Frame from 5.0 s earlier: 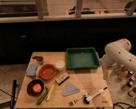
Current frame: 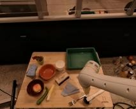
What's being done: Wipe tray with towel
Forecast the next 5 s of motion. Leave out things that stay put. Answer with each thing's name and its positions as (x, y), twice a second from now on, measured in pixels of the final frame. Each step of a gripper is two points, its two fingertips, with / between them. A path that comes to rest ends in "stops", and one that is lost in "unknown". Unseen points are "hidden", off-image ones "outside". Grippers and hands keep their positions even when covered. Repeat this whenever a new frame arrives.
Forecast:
light blue folded towel: (70, 90) (70, 90) (70, 90) (70, 90) (70, 90) (70, 90) (70, 90) (70, 89) (71, 89) (72, 88) (74, 88)
robot gripper: (87, 95)/(82, 85) (84, 95)/(77, 85) (82, 96)/(75, 85) (80, 96)/(74, 85) (78, 94)/(72, 84) (77, 96)/(72, 85) (76, 96)/(72, 86) (75, 94)/(72, 87) (76, 93)/(74, 87) (77, 91)/(75, 87) (77, 89)/(76, 87)

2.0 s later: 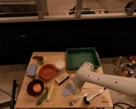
light blue folded towel: (70, 90) (70, 90) (70, 90) (70, 89) (71, 89) (72, 88) (74, 88) (74, 85) (75, 82) (75, 80) (76, 77)
robot gripper: (78, 94)/(72, 84) (77, 96)/(72, 85) (76, 96)/(72, 86) (75, 94)/(72, 87) (76, 93)/(74, 87) (77, 91)/(75, 87) (77, 89)/(76, 87) (78, 87)/(77, 84) (78, 84)/(77, 82) (79, 81)/(78, 79) (80, 78)/(78, 76)

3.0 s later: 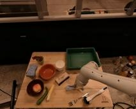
light blue folded towel: (74, 88) (74, 85) (75, 82) (75, 80) (76, 77) (76, 74) (77, 72) (77, 69) (78, 67) (79, 64) (79, 61)
robot gripper: (77, 89)/(76, 87) (78, 87)/(77, 84) (78, 84)/(77, 82) (79, 81)/(78, 79) (80, 78)/(78, 76) (80, 76)/(79, 74) (81, 73)/(80, 71) (81, 70)/(80, 68) (82, 68)/(81, 66) (82, 65)/(81, 63) (83, 62)/(82, 60)

